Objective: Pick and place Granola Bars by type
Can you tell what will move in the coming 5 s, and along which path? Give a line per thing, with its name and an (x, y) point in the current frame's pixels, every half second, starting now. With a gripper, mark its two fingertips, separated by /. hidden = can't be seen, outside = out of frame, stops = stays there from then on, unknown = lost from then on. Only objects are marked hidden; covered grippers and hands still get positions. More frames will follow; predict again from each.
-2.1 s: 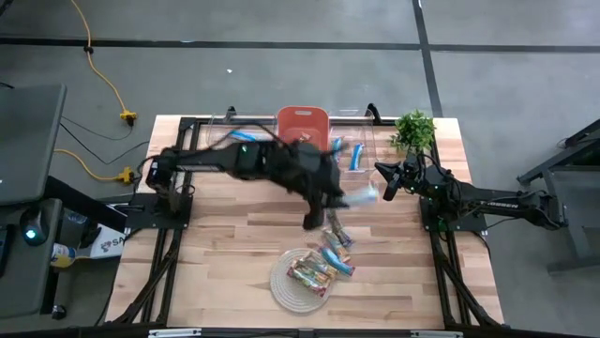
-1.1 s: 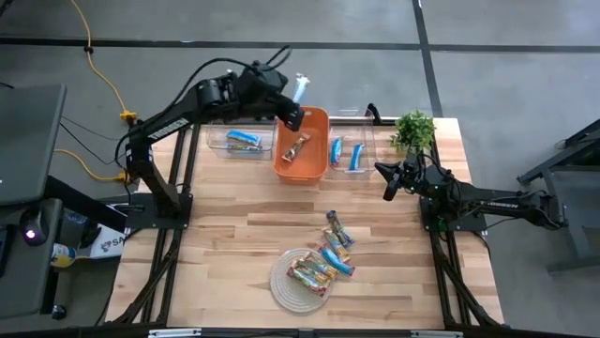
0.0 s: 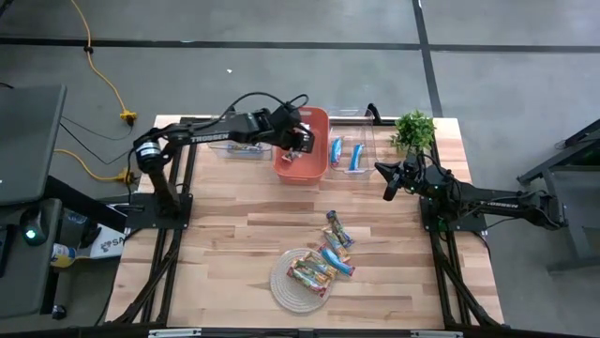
robot's left gripper: (302, 143)/(305, 143) (305, 146)/(308, 147) (307, 148)/(310, 149) (307, 150)/(311, 151) (305, 149)/(314, 152) (321, 140)/(328, 144) (302, 164)/(303, 173) (290, 204)/(286, 216) (291, 237)/(283, 249) (296, 268)/(287, 278) (307, 278)/(299, 287)

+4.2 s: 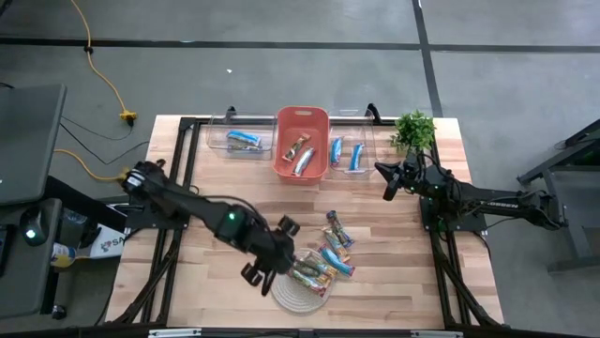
red granola bar: (307, 282) hidden hidden hidden hidden hidden hidden hidden hidden hidden (341, 277)
robot's left gripper: (291, 253)/(282, 264) (303, 274)/(294, 284) (309, 279)/(300, 289) (311, 280)/(303, 289) (310, 279)/(302, 289) (309, 278)/(301, 287) (310, 276)/(302, 286) (309, 276)/(302, 285) (306, 279)/(304, 282) (309, 273)/(307, 276) (334, 273)/(332, 276)

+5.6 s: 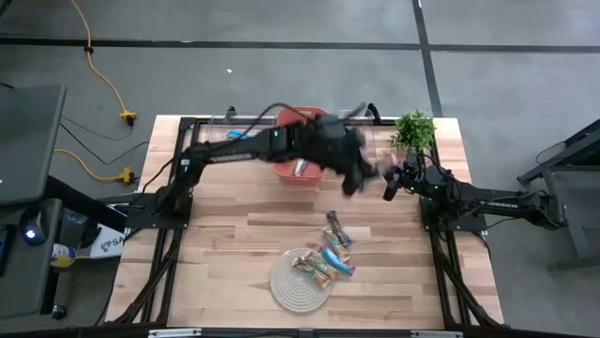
red granola bar: (377, 170) (368, 157) (360, 145) (353, 140) (349, 146) (347, 150) stops
robot's left gripper: (379, 173)/(380, 176) (371, 113)/(373, 113) (360, 127)/(363, 126) (356, 135)/(359, 135) (351, 138)/(355, 138) (351, 138)/(360, 138) (365, 125)/(371, 126) (366, 123)/(367, 127) (334, 163)/(332, 168) (314, 194)/(311, 202) (315, 228)/(310, 235)

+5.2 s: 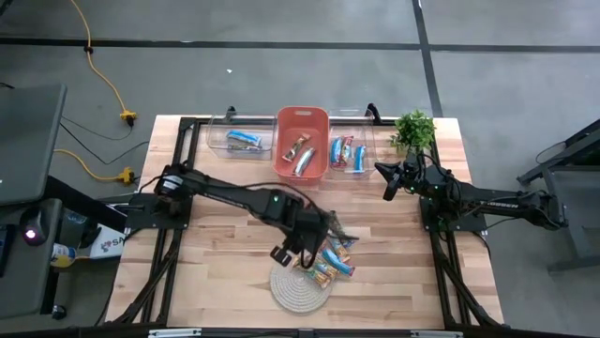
robot's left gripper: (309, 241)/(304, 248) (309, 268)/(304, 275) (309, 270)/(296, 282) (316, 275)/(303, 288) (320, 269)/(308, 282) (317, 268)/(307, 282) (317, 265)/(308, 279) (315, 267)/(309, 276) stops

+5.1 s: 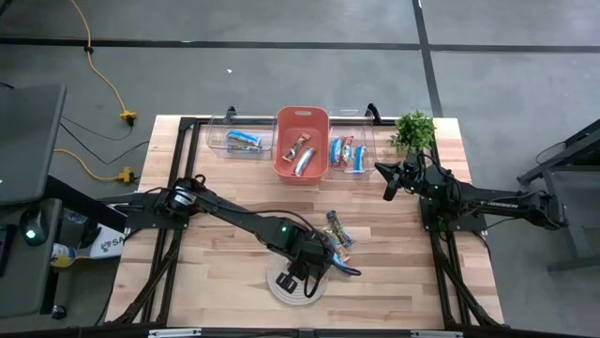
green and gold granola bar: hidden (308, 269) (308, 269) (308, 269) (308, 269) hidden hidden hidden (362, 238) (348, 208) (331, 170)
robot's left gripper: (313, 267)/(309, 273) (302, 264)/(298, 271) (308, 262)/(299, 274) (306, 262)/(298, 274) (304, 264)/(300, 271) (303, 265)/(300, 269) (299, 266)/(296, 270) (303, 286)/(299, 290) (346, 255)/(342, 260) (364, 141)/(367, 146) (304, 107)/(309, 109)

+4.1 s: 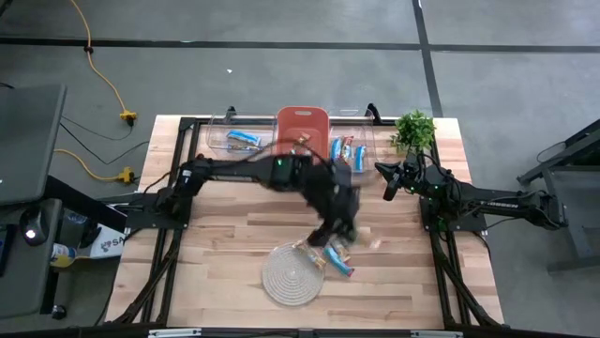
green and gold granola bar: (362, 238) (345, 201) (328, 163) (314, 135) (313, 149) (313, 161) stops
robot's left gripper: (357, 239)/(354, 244) (351, 121)/(355, 125) (301, 113)/(306, 114) (303, 142)/(307, 142) (305, 149)/(309, 149) (305, 150)/(316, 151) (317, 130)/(323, 136) (302, 157)/(300, 166) (297, 206)/(290, 215) (308, 241)/(299, 248) (315, 243)/(302, 256)

